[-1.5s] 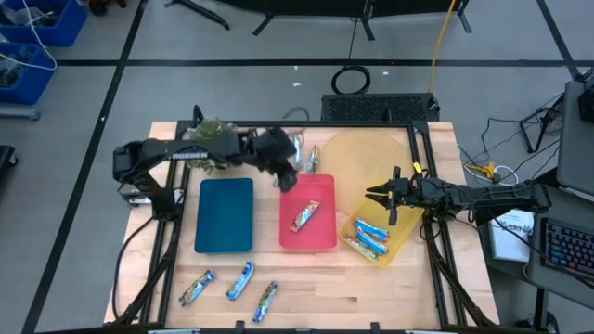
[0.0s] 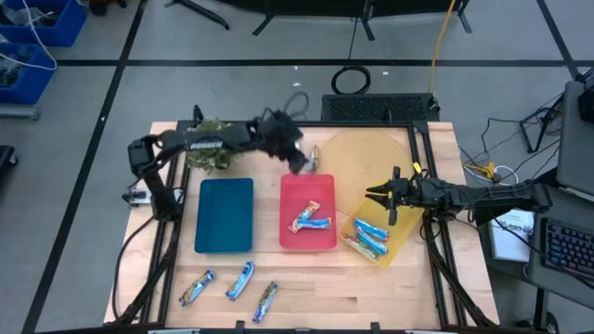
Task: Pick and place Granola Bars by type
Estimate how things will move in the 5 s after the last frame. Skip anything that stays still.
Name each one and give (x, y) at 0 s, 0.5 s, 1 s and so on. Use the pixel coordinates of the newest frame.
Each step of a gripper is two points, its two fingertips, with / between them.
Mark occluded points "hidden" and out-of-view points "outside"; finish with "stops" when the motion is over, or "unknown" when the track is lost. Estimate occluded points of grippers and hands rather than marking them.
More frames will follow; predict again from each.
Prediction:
silver-blue granola bar: (297, 150) (297, 150) (297, 150) (296, 151) (295, 151) (307, 160) (307, 181) (306, 192) stops
robot's left gripper: (306, 155)/(310, 161) (295, 132)/(301, 136) (290, 141)/(297, 145) (293, 145)/(300, 149) (296, 149)/(296, 149) (305, 158)/(305, 158) (303, 201)/(303, 201) (304, 195)/(304, 196) (307, 186)/(306, 191) (312, 135)/(316, 137) (311, 142)/(317, 148)

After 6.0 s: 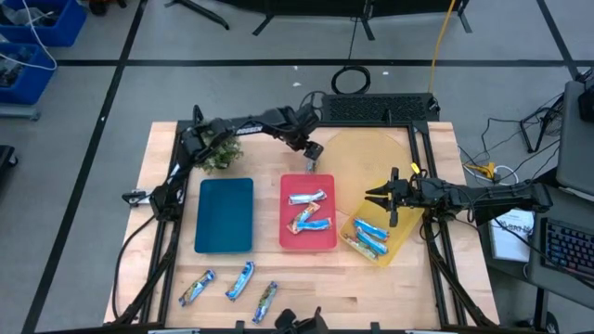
brown and silver granola bar: (312, 160) (311, 159) (312, 159) (313, 160) (313, 160) (313, 160) (313, 159) (313, 157) (312, 152) (309, 166) (314, 209)
robot's left gripper: (306, 147)/(315, 153) (305, 151)/(312, 160) (325, 150)/(325, 151) (297, 165)/(297, 165) (271, 184)/(271, 184) (258, 194)/(257, 194) stops
robot's right gripper: (366, 196)/(366, 192) (366, 196)/(366, 192) (366, 194)/(366, 189) (371, 151)/(373, 147) (335, 124)/(337, 121) (325, 147)/(327, 145) (315, 156)/(320, 151) (308, 159)/(316, 152) (308, 152)/(308, 151) (308, 175)/(308, 174) (312, 221)/(312, 219)

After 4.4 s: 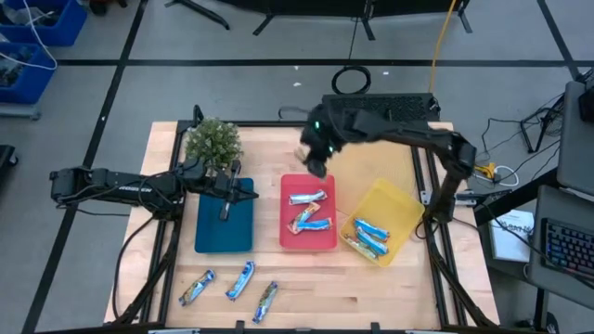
brown and silver granola bar: (308, 158) (313, 201) (316, 235) (316, 236) (316, 236) (316, 236) (315, 237) (314, 240) stops
robot's left gripper: (258, 197)/(258, 197) (258, 197)/(258, 198) (259, 196)/(258, 198) (258, 197)/(258, 197) (259, 196)/(258, 198) (259, 213)/(258, 214) (247, 262)/(247, 262) (205, 300)/(205, 301) (192, 292)/(195, 296) (187, 299)/(195, 310) (189, 285)/(197, 296)
robot's right gripper: (304, 160)/(305, 159) (314, 219)/(314, 218) (308, 222)/(309, 214) (353, 189)/(353, 182) (371, 184)/(372, 177) stops

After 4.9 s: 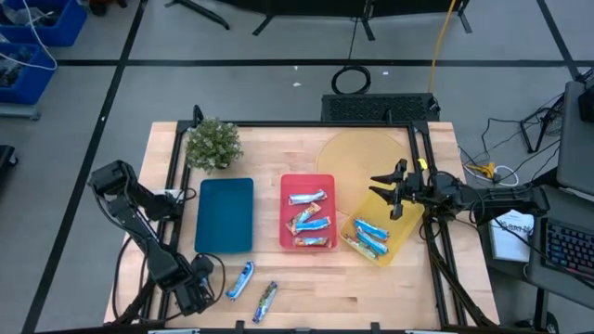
blue granola bar: hidden (190, 291) (189, 292) hidden hidden hidden hidden (231, 201) (228, 204) stops
robot's left gripper: (189, 286)/(197, 297) (189, 286)/(196, 298) (196, 294)/(197, 296) (215, 255)/(216, 256) (222, 201)/(223, 203) (234, 210)/(236, 217) (238, 259)/(238, 266) (237, 277)/(240, 283) (243, 285)/(246, 291) (245, 280)/(248, 286) (243, 278)/(247, 284)

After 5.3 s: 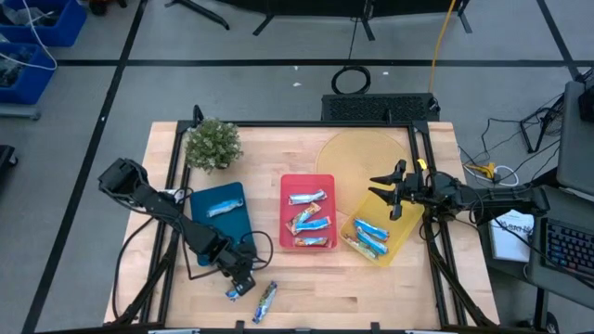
blue granola bar: (225, 207) (223, 208) (222, 208) (221, 209) (222, 208) (222, 208) (221, 208) (220, 202) (224, 185) stops
light blue granola bar: (241, 284) (249, 284) (258, 285) (246, 263) (247, 247) (249, 251) hidden hidden (210, 199) stops
teal tray: (222, 224) (221, 224) (220, 225) (219, 225) (219, 225) (220, 225) (218, 224) (214, 218) (213, 201) stops
robot's left gripper: (244, 278)/(247, 284) (246, 279)/(249, 284) (252, 287)/(252, 287) (248, 263)/(248, 263) (221, 235)/(221, 235) (261, 247)/(263, 254) (260, 251)/(262, 258) (237, 239)/(239, 244) (239, 247)/(241, 253) (261, 281)/(262, 287) (267, 286)/(269, 298)

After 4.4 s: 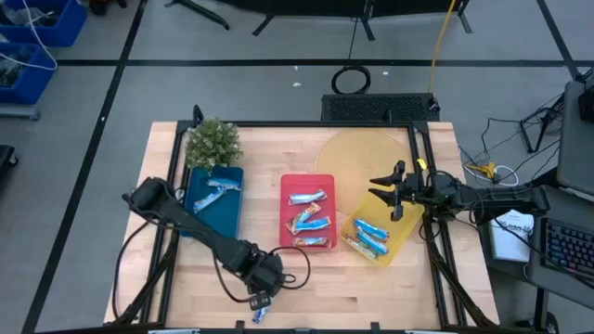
blue granola bar: (224, 185) (224, 185) (224, 185) (224, 185) (224, 185) (224, 185) (225, 191) (226, 198) (227, 205) stops
light blue granola bar: (210, 199) (210, 199) (210, 199) (210, 199) (210, 199) (210, 199) (211, 208) (212, 216) (213, 225) (217, 226) (220, 227)
dark blue granola bar: (265, 302) (265, 302) (265, 303) hidden hidden hidden hidden hidden (233, 250) (238, 248) (242, 247)
teal tray: (213, 201) (213, 201) (213, 201) (213, 201) (213, 201) (213, 201) (215, 211) (217, 221) (219, 230) (224, 230) (228, 229)
robot's left gripper: (260, 280)/(261, 286) (268, 287)/(269, 297) (265, 289)/(269, 304) (264, 295)/(265, 298) (259, 265)/(259, 267) (211, 211)/(212, 212) (224, 229)/(224, 230) (244, 248)/(244, 249) (241, 253)/(242, 256) (253, 237)/(254, 243) (245, 207)/(246, 214)

